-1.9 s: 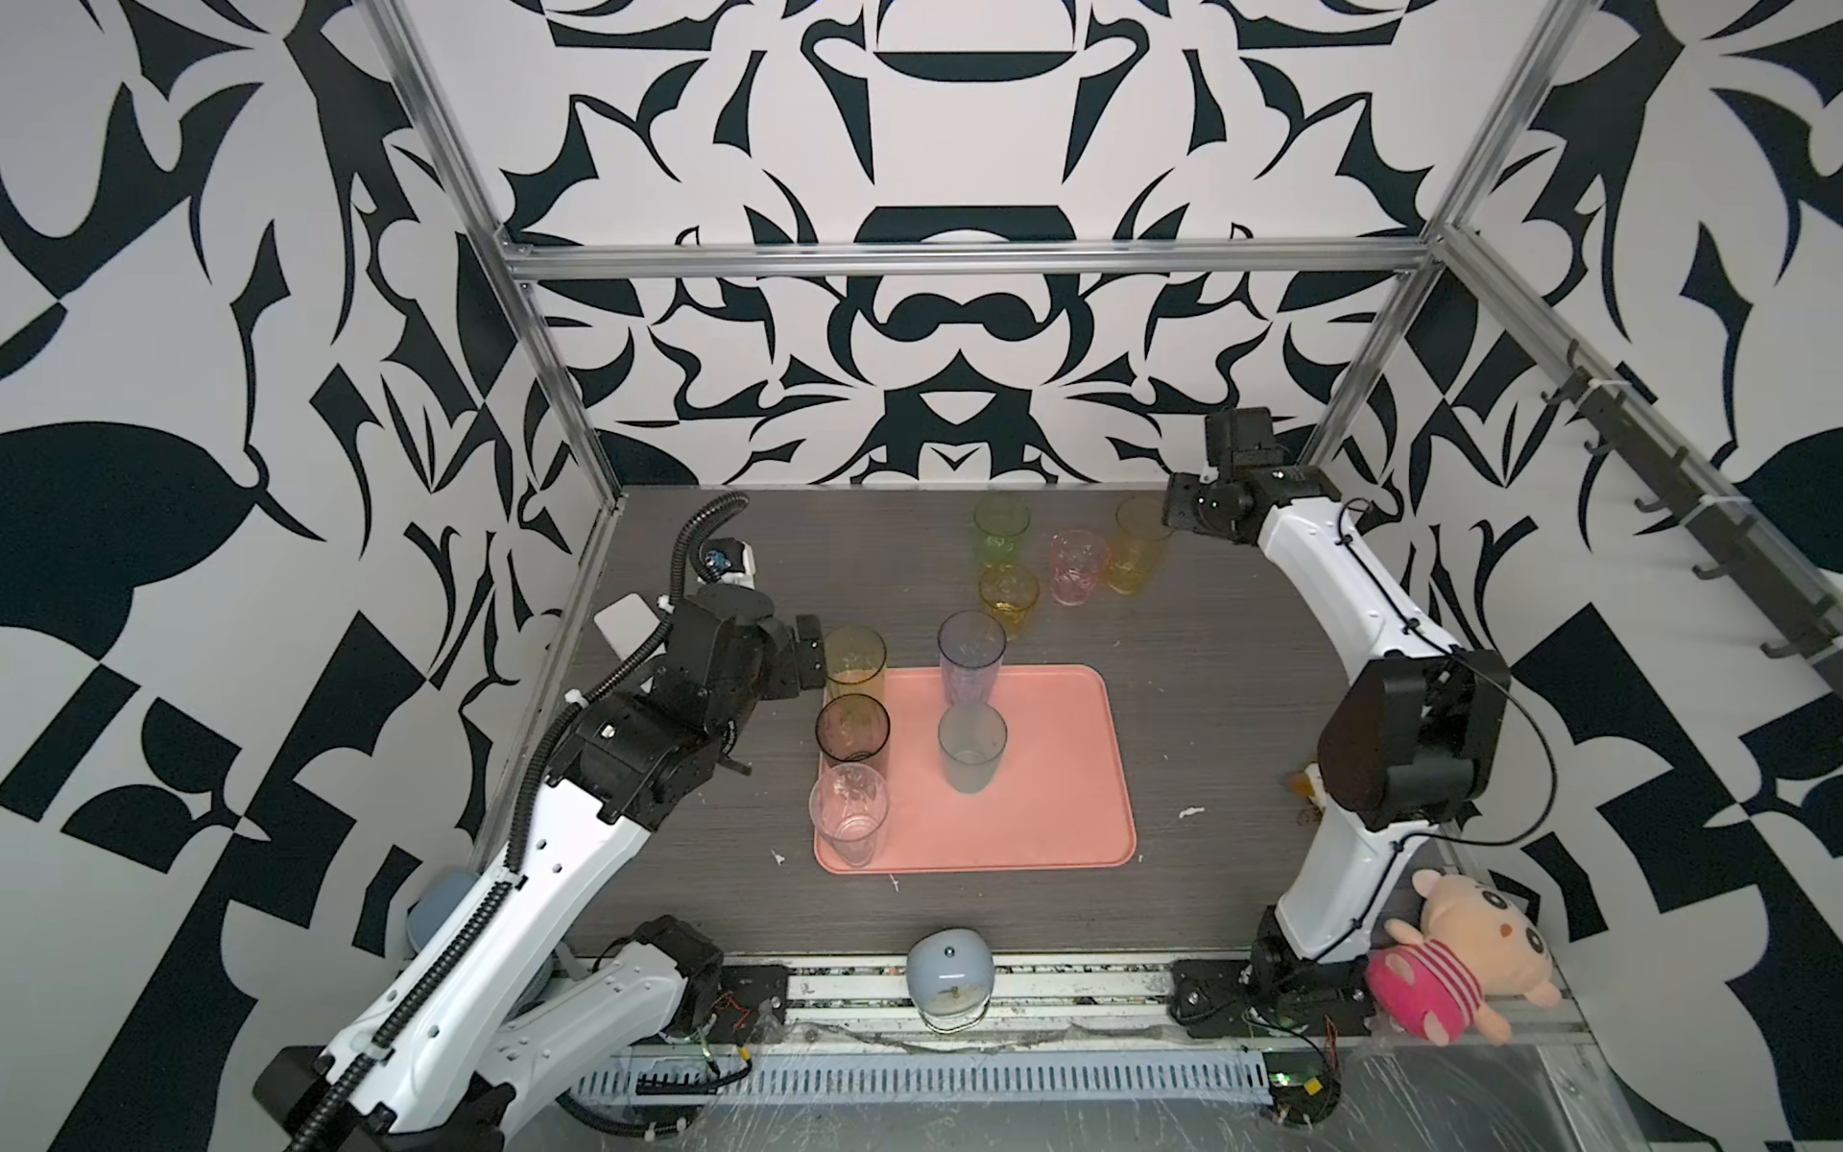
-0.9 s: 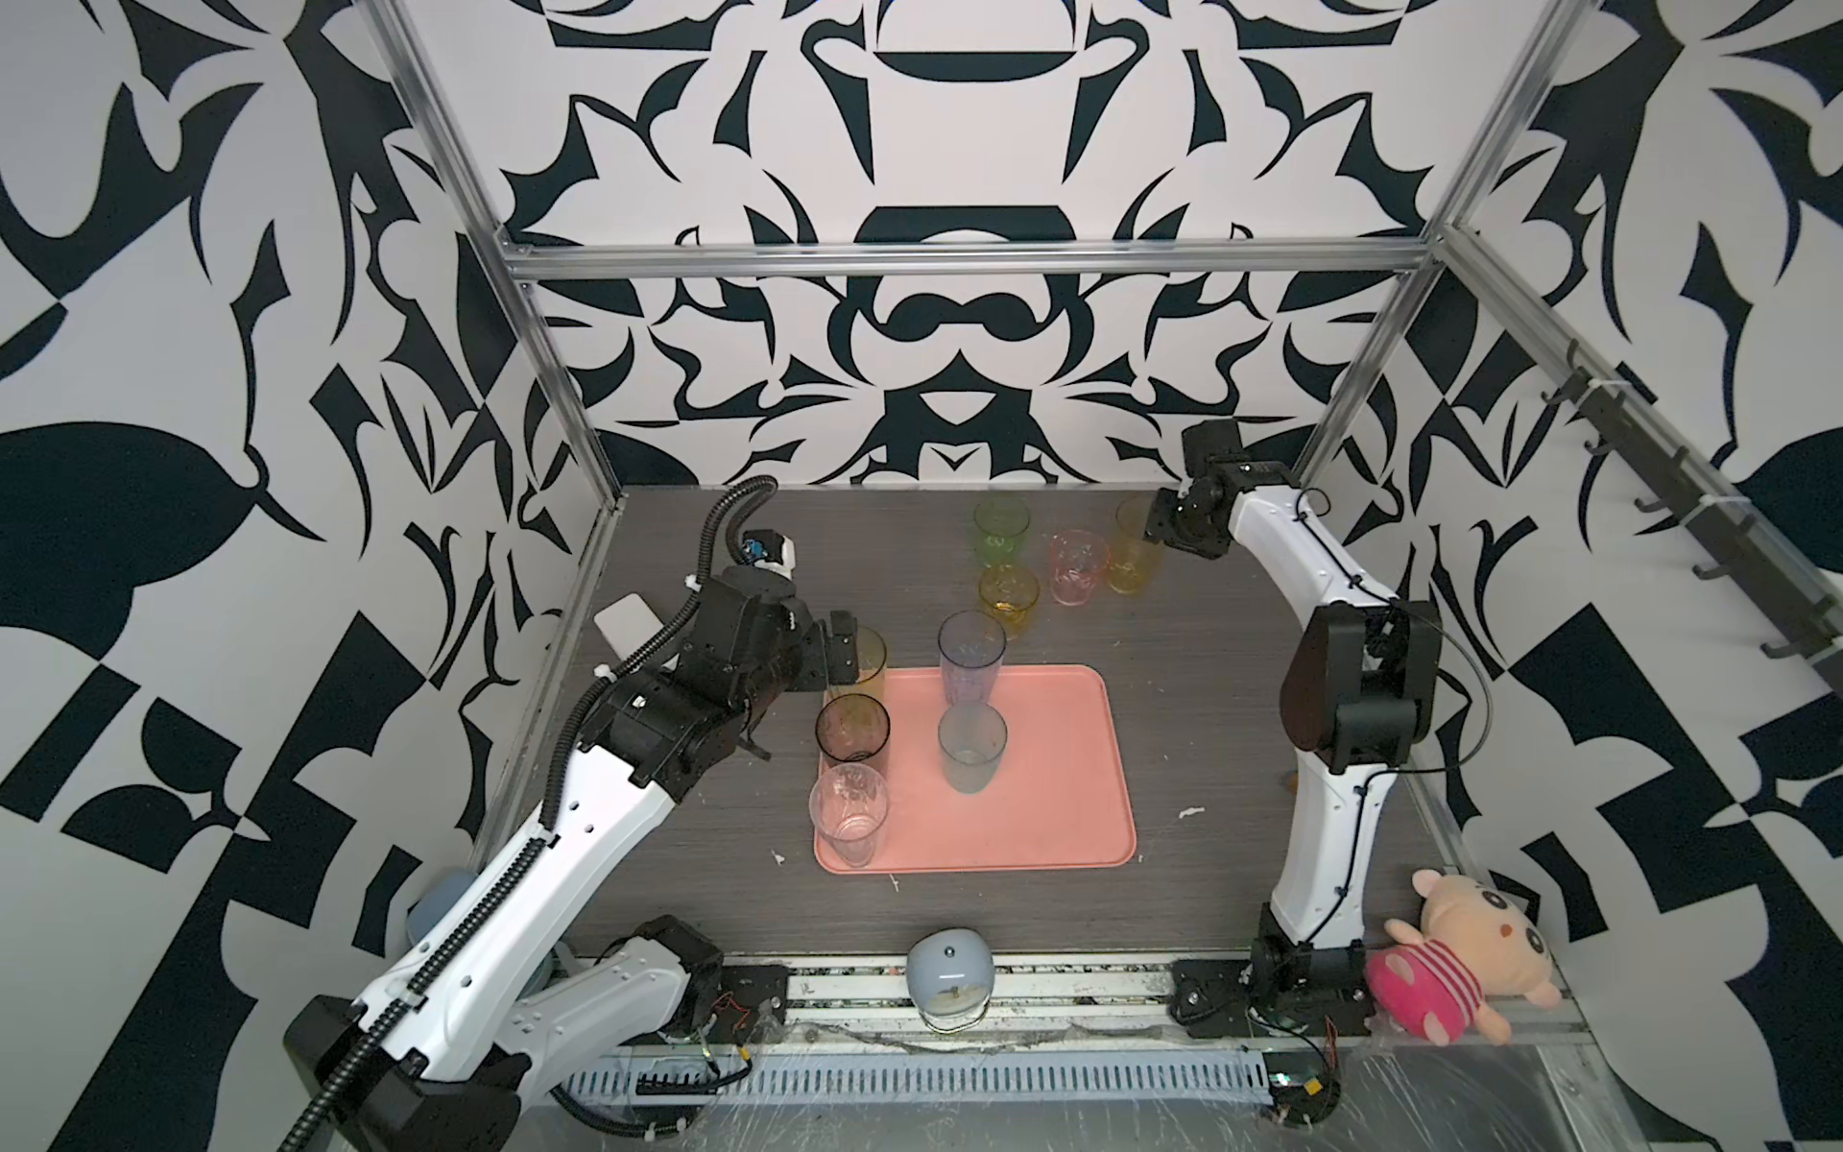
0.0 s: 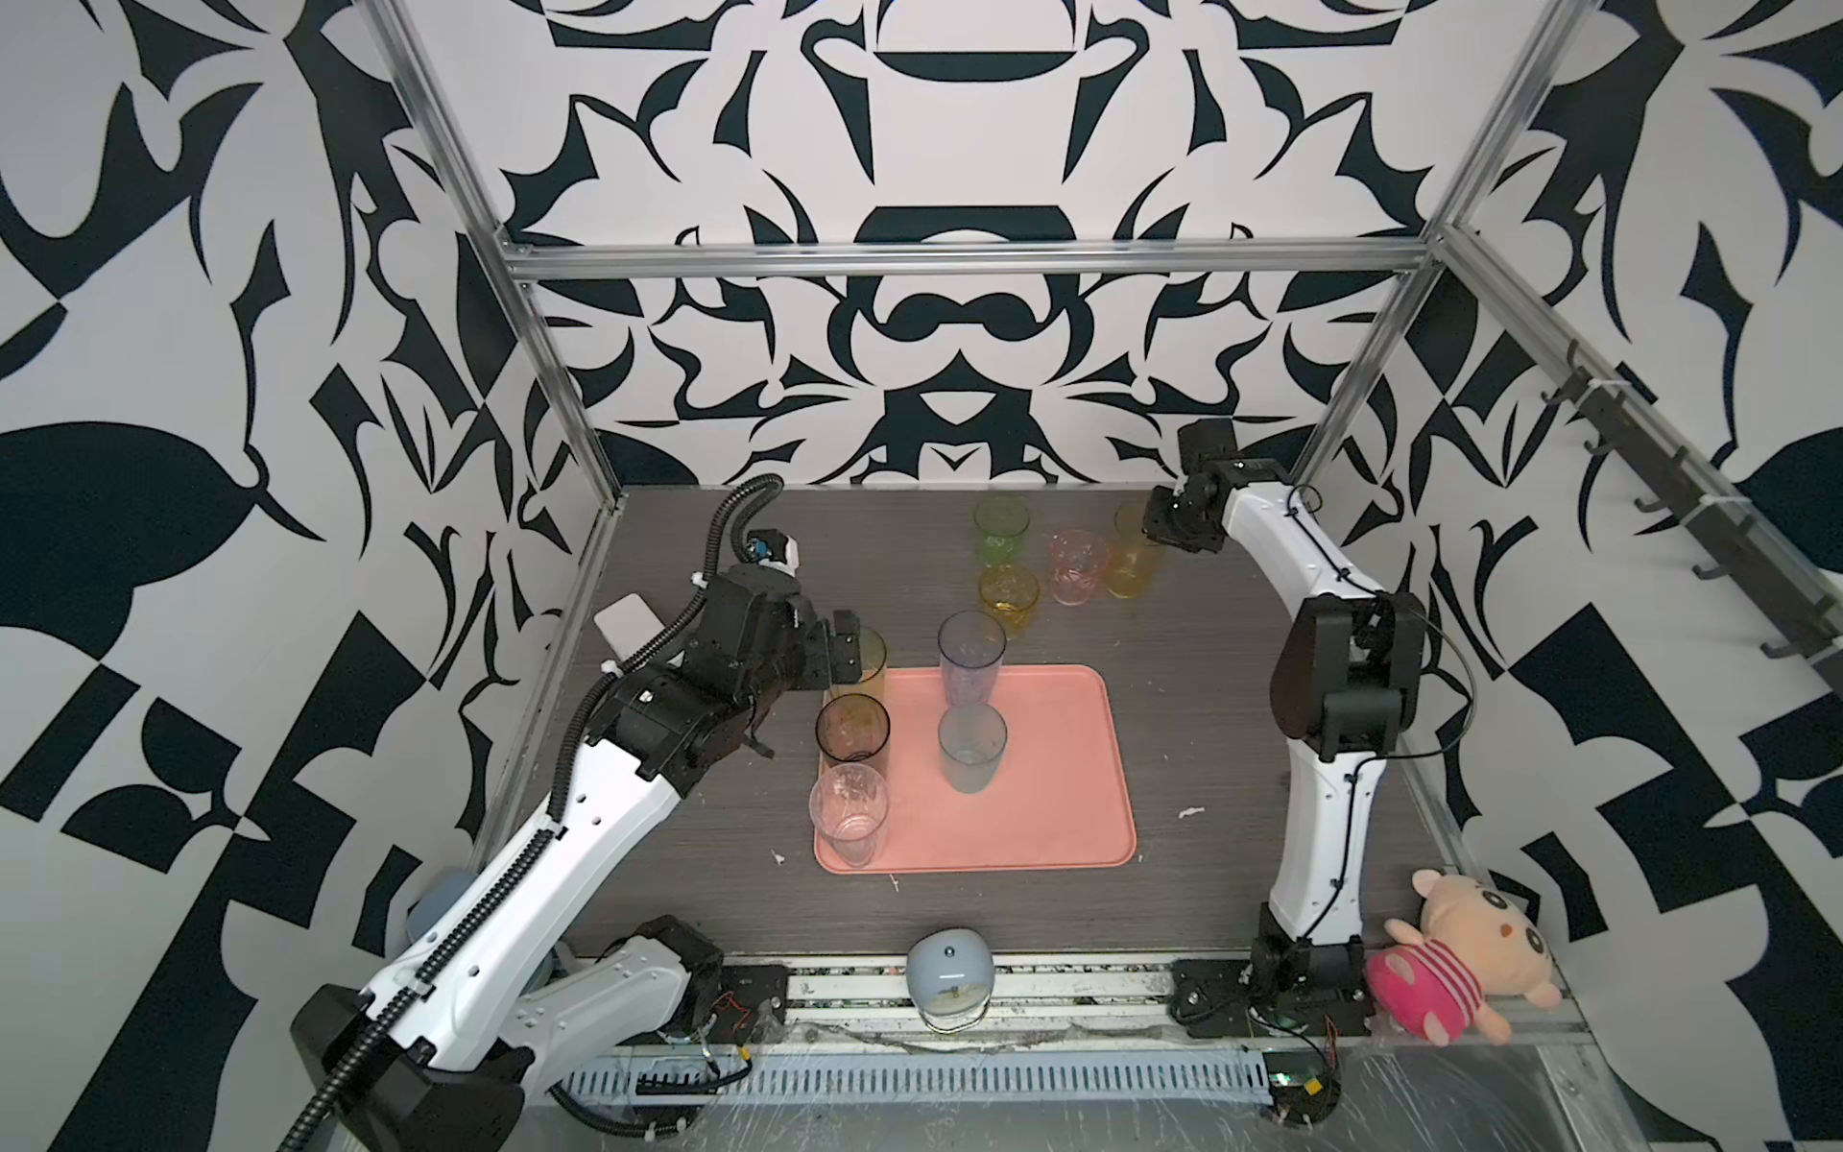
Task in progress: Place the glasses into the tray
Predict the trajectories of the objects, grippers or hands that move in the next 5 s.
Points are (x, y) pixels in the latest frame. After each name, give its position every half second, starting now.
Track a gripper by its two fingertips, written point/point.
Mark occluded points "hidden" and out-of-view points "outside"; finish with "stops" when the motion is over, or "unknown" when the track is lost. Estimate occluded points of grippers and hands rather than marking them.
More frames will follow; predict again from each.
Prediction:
tall amber glass: (1132, 547) (1126, 541) (1149, 550) (1152, 561) (1121, 650) (1083, 746) (1054, 787) (1031, 802) (1003, 801) (988, 804) (985, 804)
robot's left gripper: (773, 626)/(857, 624) (777, 627)/(859, 626) (776, 623)/(859, 622) (774, 628)/(856, 626) (776, 649)/(857, 643) (780, 658)/(860, 651) (774, 675)/(854, 665) (761, 679)/(842, 668) stops
robot's right gripper: (1160, 531)/(1171, 534) (1166, 537)/(1166, 537) (1187, 541)/(1187, 541) (1192, 546)/(1192, 546) (1173, 638)/(1173, 638) (1123, 735)/(1123, 735) (1088, 776)/(1088, 776) (1067, 791)/(1067, 791) (1042, 789)/(1042, 789) (1025, 789)/(1025, 789) (1022, 788)/(1023, 787)

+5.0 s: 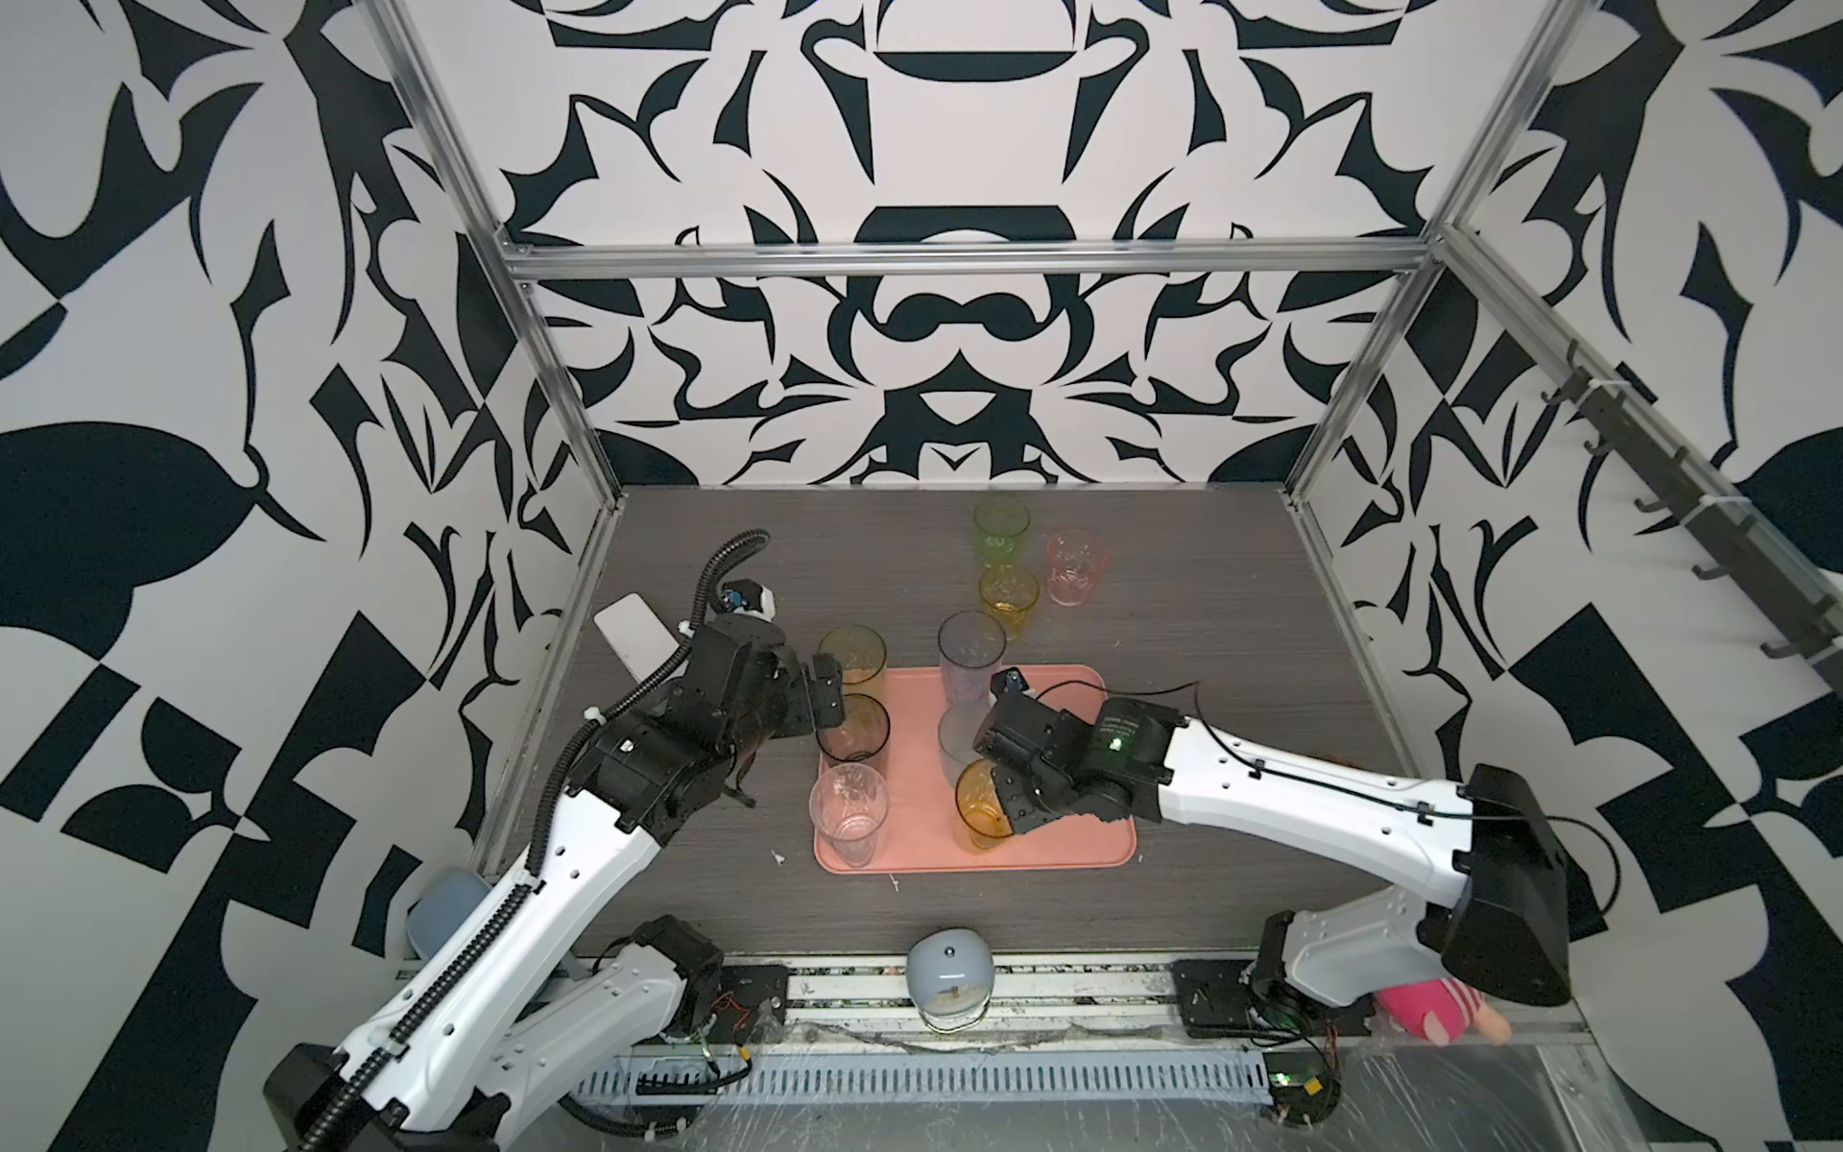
robot's left gripper: (757, 679)/(839, 670) (755, 683)/(836, 673) (752, 679)/(834, 669) (745, 666)/(829, 660) (738, 641)/(825, 644) (742, 626)/(830, 631) stops
robot's right gripper: (1022, 788)/(1023, 787) (1005, 788)/(1021, 781) (1002, 747)/(1030, 735) (1038, 640)/(1069, 631) (1056, 557)/(1086, 554) (1033, 535)/(1060, 534) (1028, 528)/(1053, 528) (1015, 515)/(1039, 516) (1009, 513)/(1032, 514) (1009, 523)/(1027, 524) (1013, 524)/(1020, 525)

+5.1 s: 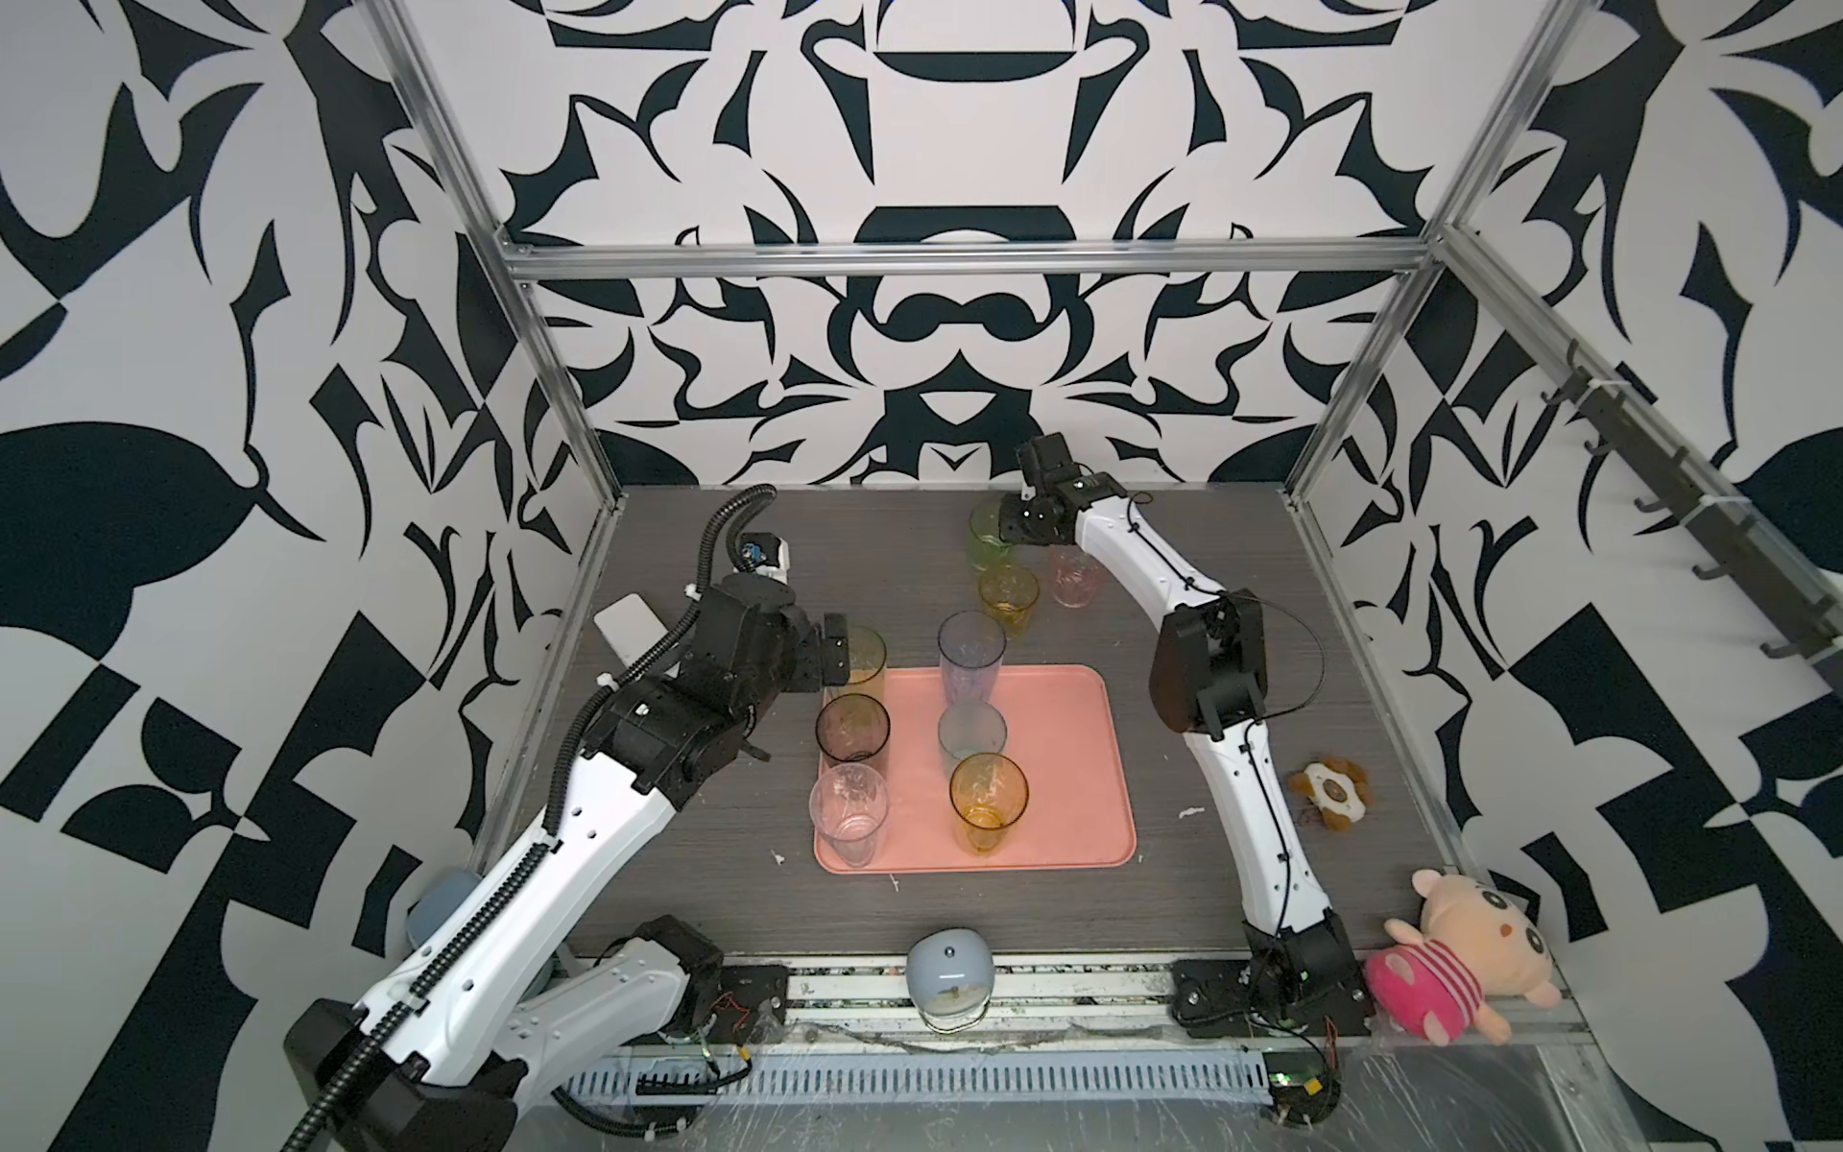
green glass: (994, 530) (996, 518) (1026, 479) (1064, 522) (1089, 601) (1088, 672) (1073, 689) stops
robot's right gripper: (1015, 525)/(1019, 525) (1023, 515)/(1023, 515) (1058, 467)/(1058, 467) (1102, 517)/(1102, 517) (1142, 606)/(1142, 606) (1122, 672)/(1122, 672) (1107, 686)/(1107, 686) (1106, 686)/(1106, 686) (1103, 679)/(1103, 679) (1089, 675)/(1103, 675) (1084, 663)/(1118, 661)

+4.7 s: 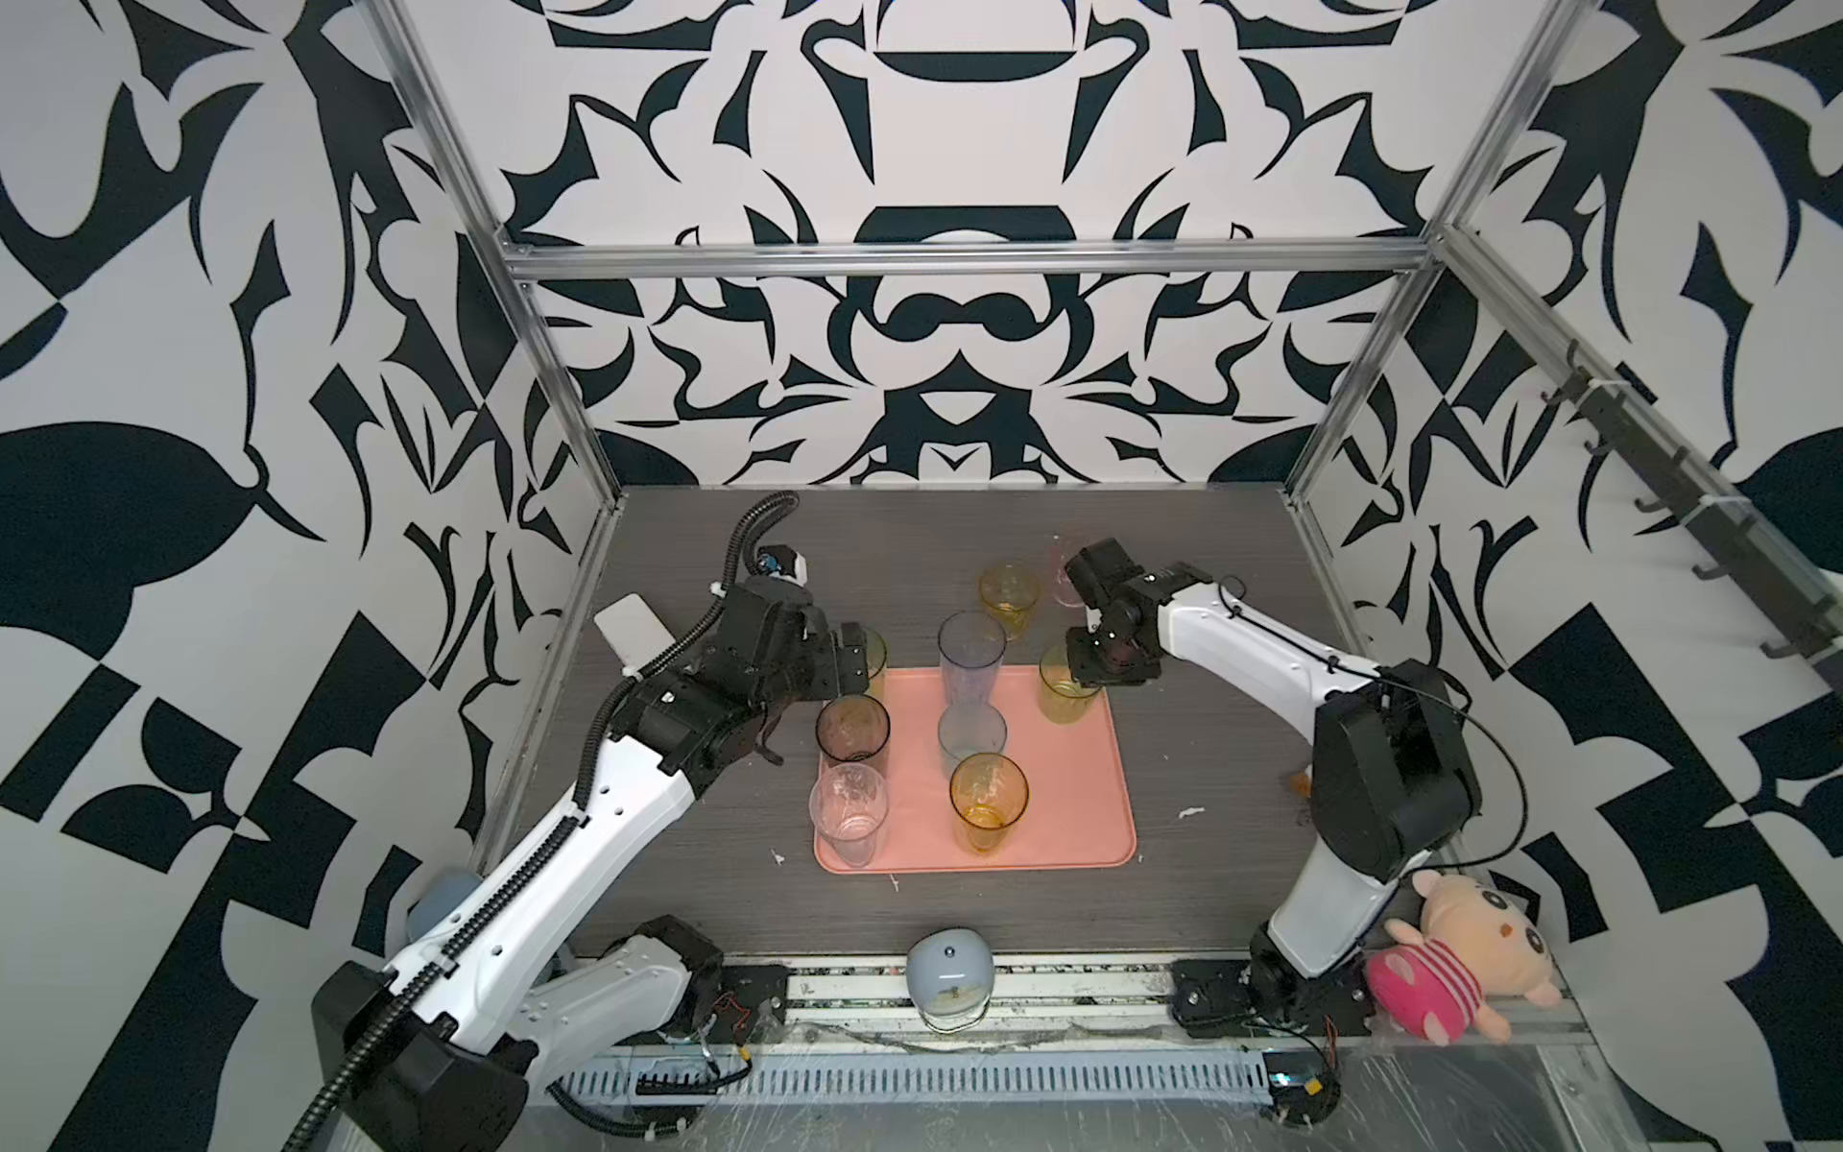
short amber glass: (1008, 599) (1008, 599) (1008, 599) (1008, 599) (1008, 599) (1008, 599) (1008, 599) (1007, 597) (1003, 589) (1020, 564) (1061, 558)
robot's right gripper: (1085, 676)/(1107, 675) (1084, 642)/(1120, 641) (1075, 617)/(1109, 616) (1051, 599)/(1083, 599) (1033, 591)/(1063, 591) (1023, 588)/(1051, 589) (1023, 591)/(1042, 591) (1026, 594)/(1036, 594) (1032, 588)/(1032, 588) (1049, 563)/(1049, 563) (1095, 550)/(1095, 550)

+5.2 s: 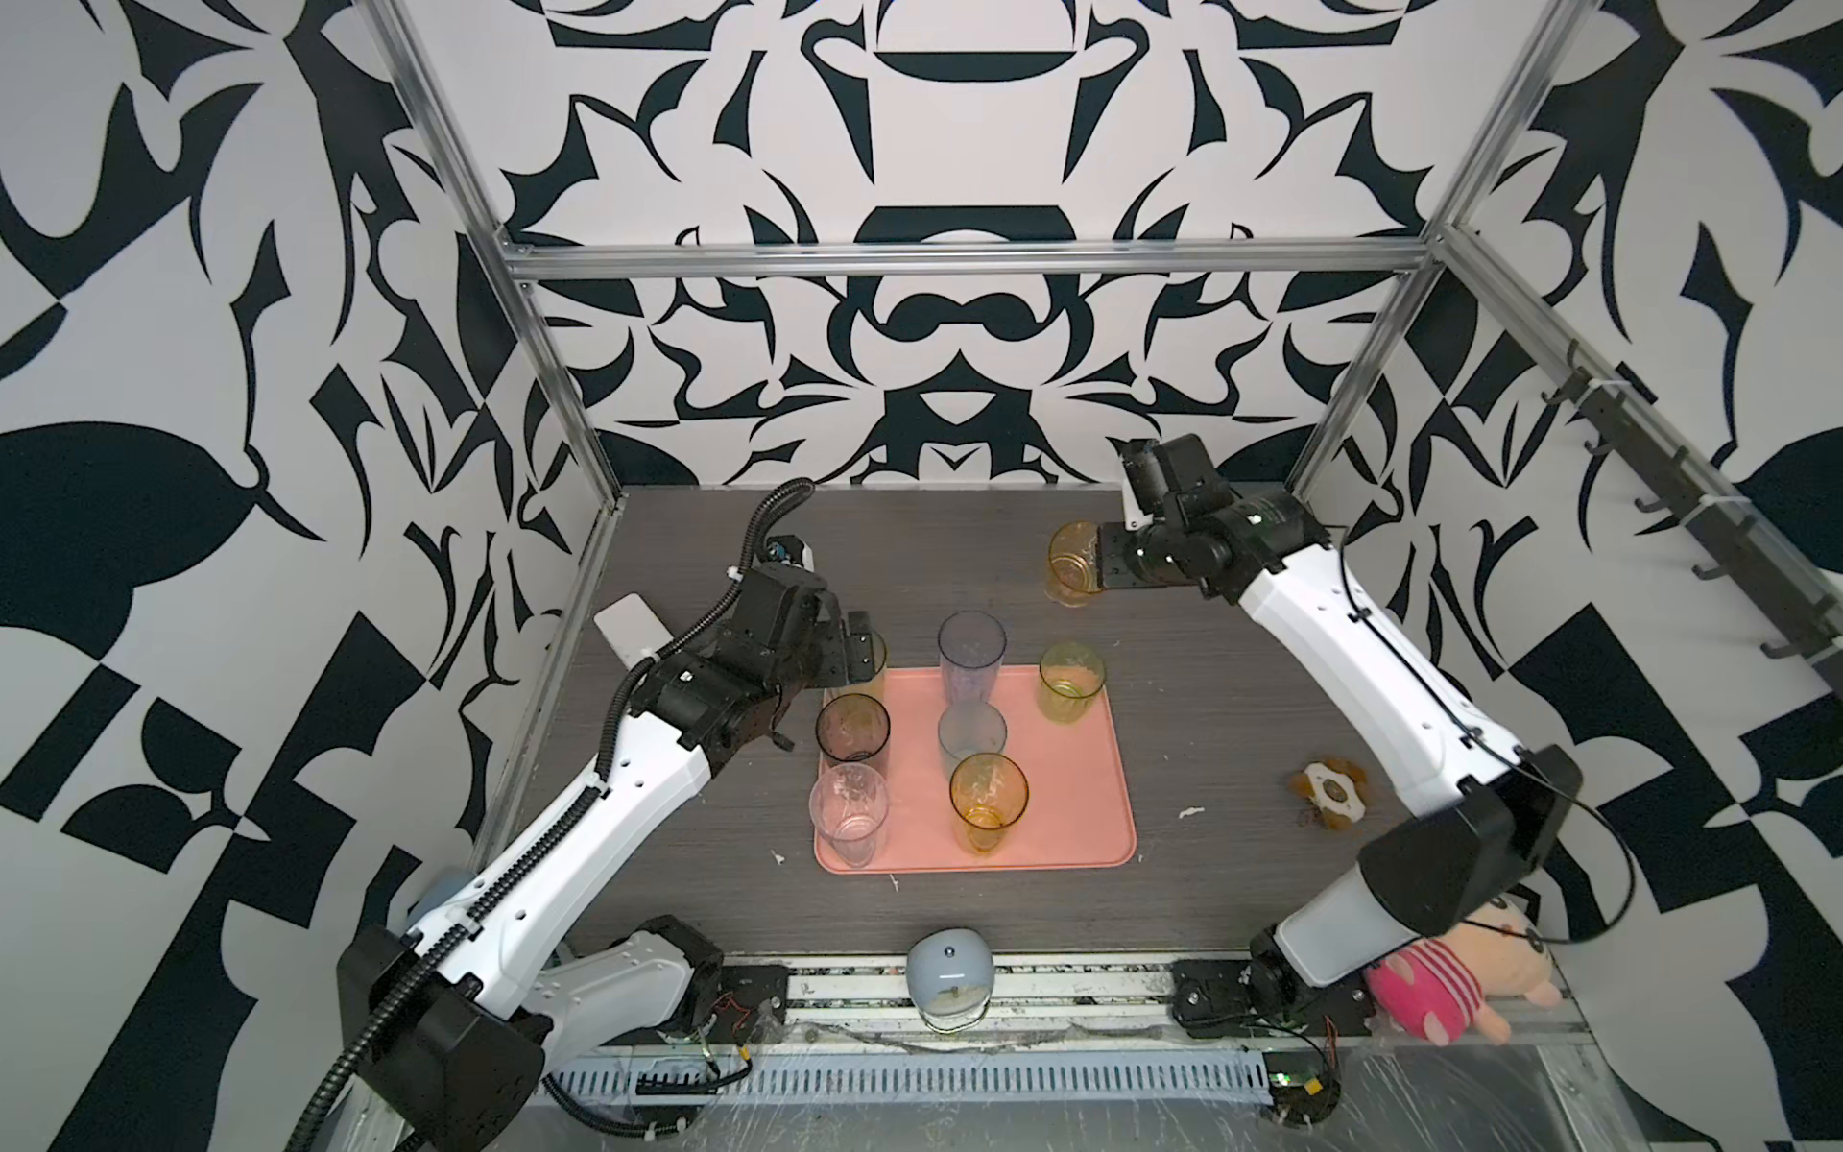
short amber glass: (1077, 562) (1108, 601) (1129, 662) (1118, 707) (1099, 738) (1086, 749) stops
robot's right gripper: (1114, 559)/(1114, 559) (1152, 593)/(1152, 593) (1170, 657)/(1170, 657) (1153, 720)/(1153, 720) (1134, 742)/(1134, 742) (1123, 748)/(1123, 748) (1118, 750)/(1118, 750) (1115, 749)/(1115, 749) (1110, 746)/(1112, 746) (1099, 742)/(1121, 739) (1100, 706)/(1130, 702)

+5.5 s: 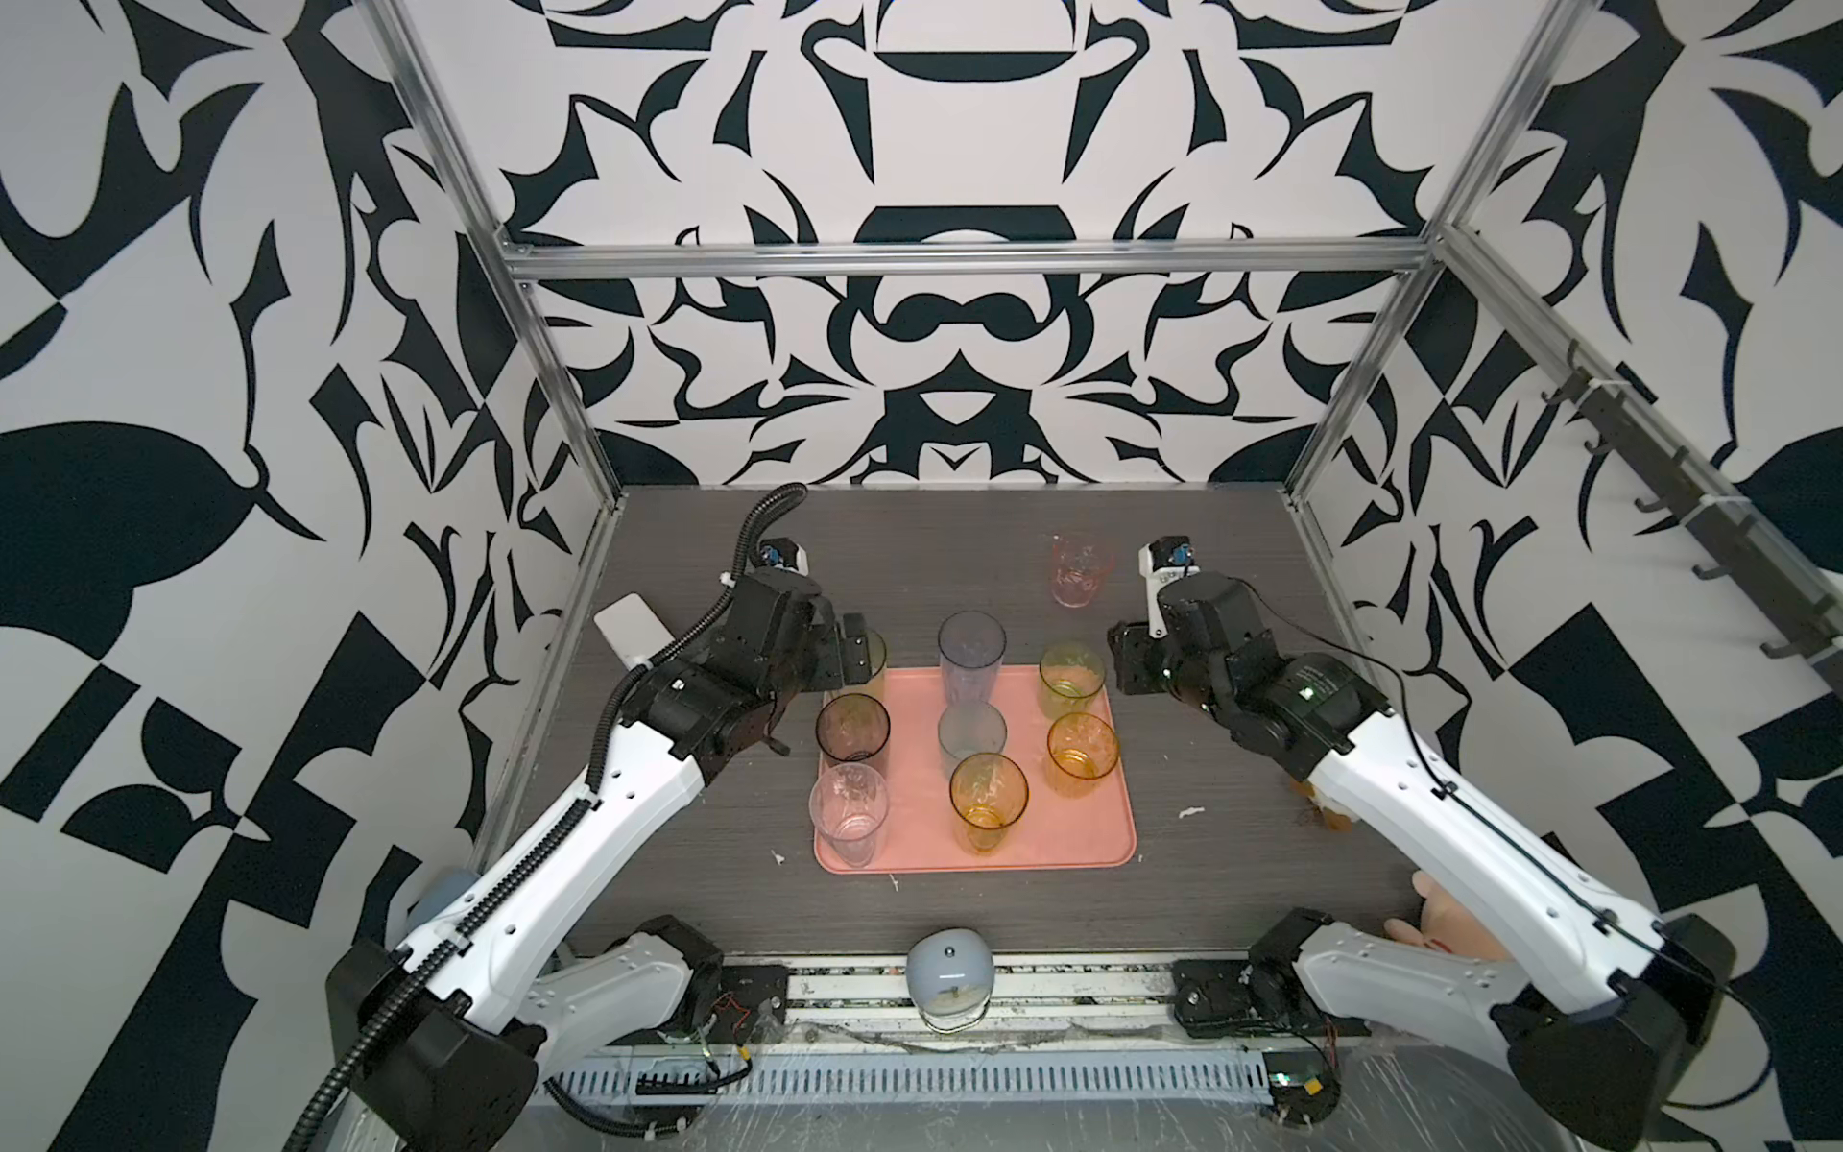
pink glass: (1074, 567) (1074, 567) (1074, 567) (1074, 567) (1074, 567) (1074, 567) (1074, 569) (1095, 569) (1132, 586) (1168, 619) (1187, 642)
robot's left gripper: (782, 636)/(863, 631) (783, 628)/(864, 625) (791, 592)/(873, 596) (805, 573)/(885, 581) (805, 573)/(886, 582) (805, 573)/(885, 582) (804, 572)/(885, 581) (799, 565)/(882, 573) (793, 583)/(876, 587) (791, 602)/(873, 599) (791, 603)/(873, 599)
robot's right gripper: (1112, 634)/(1142, 633) (1106, 582)/(1140, 583) (1091, 557)/(1130, 560) (1095, 551)/(1128, 559) (1097, 558)/(1116, 565) (1100, 560)/(1109, 564) (1107, 569)/(1107, 569) (1133, 555)/(1133, 555) (1171, 578)/(1171, 578) (1211, 617)/(1211, 617) (1246, 672)/(1246, 672)

